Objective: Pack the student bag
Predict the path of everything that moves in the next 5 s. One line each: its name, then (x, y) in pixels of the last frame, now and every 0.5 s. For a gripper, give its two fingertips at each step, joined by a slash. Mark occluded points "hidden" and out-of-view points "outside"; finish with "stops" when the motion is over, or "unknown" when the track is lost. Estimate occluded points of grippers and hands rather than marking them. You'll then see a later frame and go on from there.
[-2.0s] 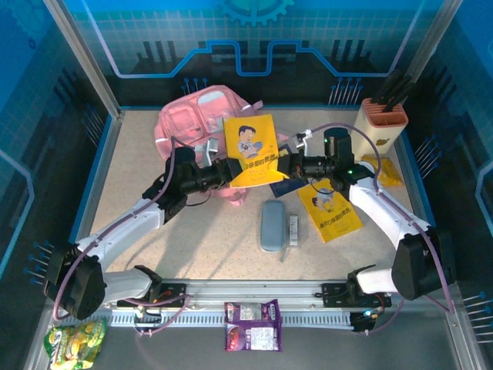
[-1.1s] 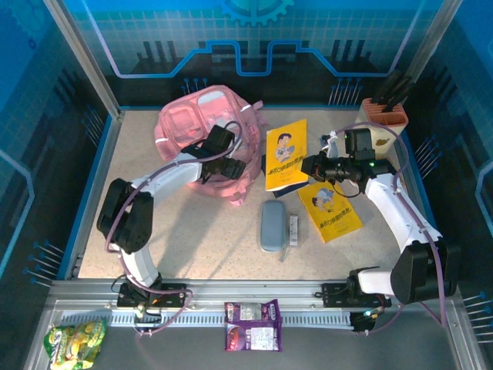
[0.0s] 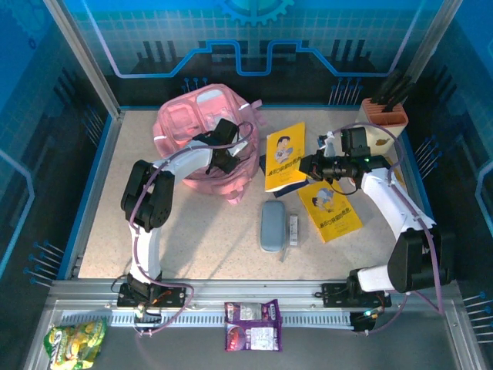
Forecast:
pink backpack: (207, 141) (207, 140) (206, 143) (208, 145) (210, 148) (209, 148) (209, 149) (208, 149) (208, 149) (202, 150) (198, 150)
yellow book: (285, 157) (285, 158) (251, 171) (228, 158) (216, 150) (216, 150) (216, 150) (217, 147) (219, 143) (216, 140) hidden
robot's left gripper: (227, 162)/(228, 163) (222, 148)/(223, 149) (216, 134)/(216, 134) (215, 131)/(215, 131) (214, 130)/(214, 130) (213, 133)/(213, 133) (213, 132)/(213, 132) (213, 132)/(213, 132) (212, 132)/(212, 132) (205, 152)/(206, 152) (225, 157)/(241, 156)
robot's right gripper: (296, 169)/(297, 169) (296, 169)/(297, 170) (265, 181)/(266, 182) (231, 164)/(232, 165) (222, 156)/(226, 158) (231, 166)/(243, 169) (230, 185)/(233, 185) (227, 177)/(229, 177) (238, 165)/(241, 165) (266, 161)/(274, 161) (309, 182)/(324, 186)

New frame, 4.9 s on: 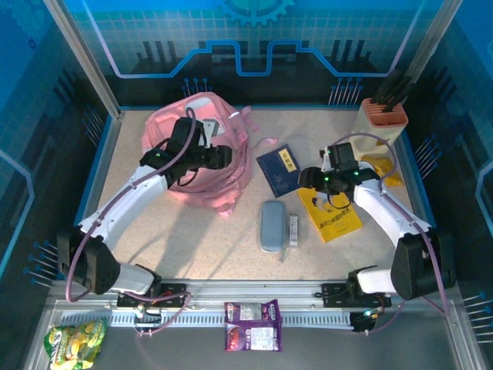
yellow book: (329, 209) (329, 209) (329, 210) (329, 211) (329, 212) (328, 213) (327, 215) (324, 216) (319, 215) (317, 215) (314, 214)
small white box with barcode: (293, 230) (293, 230) (294, 229) (295, 229) (295, 229) (296, 228) (297, 228) (294, 227) (287, 226) stops
robot's left gripper: (213, 153)/(229, 154) (292, 199)/(308, 194) (314, 203)/(330, 197) (306, 205)/(321, 198) (306, 203)/(321, 197) (305, 199)/(321, 193) (305, 205)/(322, 198) (302, 212)/(320, 205) stops
robot's right gripper: (302, 180)/(316, 184) (334, 192)/(351, 204) (334, 197)/(350, 212) (333, 201)/(350, 216) (335, 197)/(352, 213) (329, 210)/(346, 226) (334, 208)/(350, 223) (330, 211)/(346, 226) (329, 215)/(340, 226) (326, 214)/(338, 224) (326, 210)/(335, 218)

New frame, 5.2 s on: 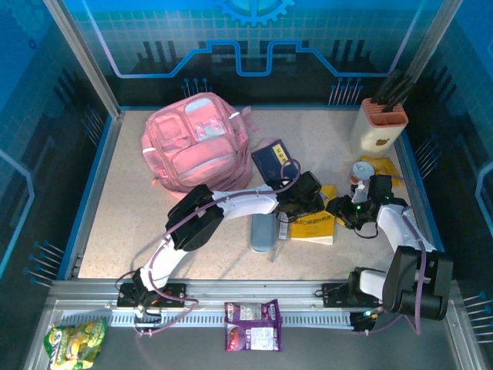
yellow book: (313, 214) (313, 212) (313, 211) (316, 196) (316, 180) (299, 171) (295, 169) (294, 169) (293, 162) (291, 166) (289, 170)
robot's left gripper: (300, 214)/(318, 208) (300, 214)/(318, 208) (302, 212)/(320, 207) (298, 198)/(317, 190) (280, 182)/(295, 170) (286, 174)/(293, 163) (287, 172)/(290, 168) (288, 170)/(289, 168) (285, 166)/(287, 164) (270, 171)/(279, 166) (223, 166)/(244, 172)
robot's right gripper: (326, 210)/(333, 217) (326, 210)/(328, 213) (328, 211)/(328, 211) (338, 196)/(338, 197) (331, 175)/(331, 175) (317, 165)/(318, 165) (315, 171)/(315, 171) (309, 170)/(318, 183) (303, 169)/(304, 176) (305, 168)/(306, 169) (301, 176)/(302, 178)

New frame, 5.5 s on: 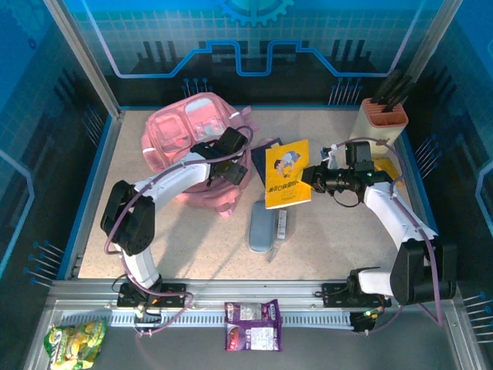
pink backpack: (197, 150) (197, 150) (198, 150) (201, 153) (209, 163) (211, 165) (211, 166) (211, 166) (210, 166) (206, 166) (202, 167)
yellow book: (287, 174) (287, 174) (287, 175) (276, 178) (238, 184) (221, 171) (222, 169) (222, 167) (219, 162) (216, 160) hidden
robot's left gripper: (218, 162)/(237, 174) (228, 170)/(241, 178) (234, 179)/(234, 179) (229, 152)/(229, 152) (223, 145)/(224, 145) (221, 144)/(222, 145) (221, 144)/(222, 144) (221, 145)/(221, 145) (220, 146)/(220, 146) (216, 166)/(216, 166) (213, 185)/(222, 188)
robot's right gripper: (298, 179)/(299, 180) (298, 179)/(299, 180) (298, 180)/(299, 181) (287, 180)/(289, 182) (247, 187)/(249, 189) (228, 167)/(233, 170) (240, 174)/(249, 176) (236, 193)/(239, 193) (232, 184)/(236, 184) (249, 176)/(257, 176) (275, 182)/(287, 184)

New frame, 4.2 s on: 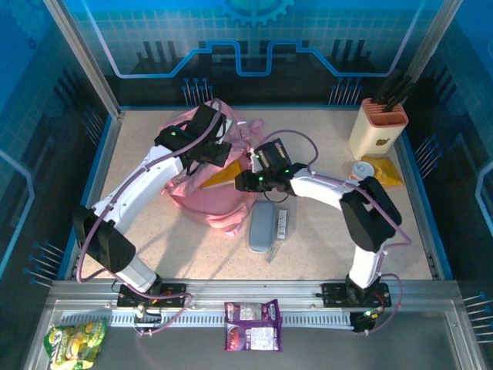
dark blue book: (273, 163) (273, 163) (273, 163) (273, 163) (273, 163) (272, 164) (270, 164) (268, 165) (265, 164) (262, 164) (259, 163)
robot's left gripper: (219, 152)/(220, 152) (215, 173)/(215, 174) (221, 184)/(238, 188) (262, 175)/(283, 167) (264, 177)/(283, 161) (263, 177)/(282, 160) (262, 177)/(281, 160) (264, 174)/(283, 157) (263, 176)/(283, 158) (264, 173)/(284, 155) (259, 174)/(279, 157)
robot's right gripper: (236, 185)/(243, 185) (261, 178)/(271, 178) (278, 180)/(291, 183) (285, 167)/(300, 173) (287, 169)/(302, 175) (286, 171)/(298, 176) (283, 175)/(293, 179) (281, 175)/(290, 178) (272, 173)/(279, 176) (271, 172)/(279, 176) (267, 173)/(272, 176)

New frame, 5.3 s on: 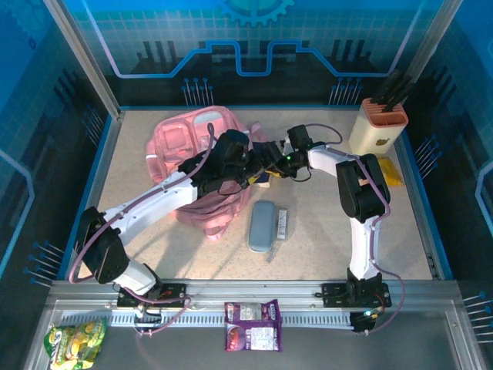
dark blue book: (258, 163) (260, 162) (270, 151) (277, 143) (268, 147) (267, 145) (268, 140) (270, 138) (275, 147) (278, 162) (277, 168)
robot's left gripper: (259, 174)/(279, 157) (258, 178)/(279, 165) (247, 177)/(268, 165) (243, 164)/(256, 150) (252, 156)/(255, 151) (254, 151)/(255, 150) (259, 143)/(260, 141) (254, 147)/(255, 146) (233, 156)/(247, 151) (214, 165)/(235, 172) (220, 173)/(239, 185)
robot's right gripper: (266, 171)/(270, 173) (271, 170)/(272, 171) (296, 157)/(297, 158) (291, 153)/(291, 153) (283, 157)/(284, 157) (282, 156)/(290, 167) (280, 150)/(281, 159) (282, 155)/(282, 156) (294, 159)/(295, 159) (290, 176)/(290, 176) (289, 179)/(290, 180)

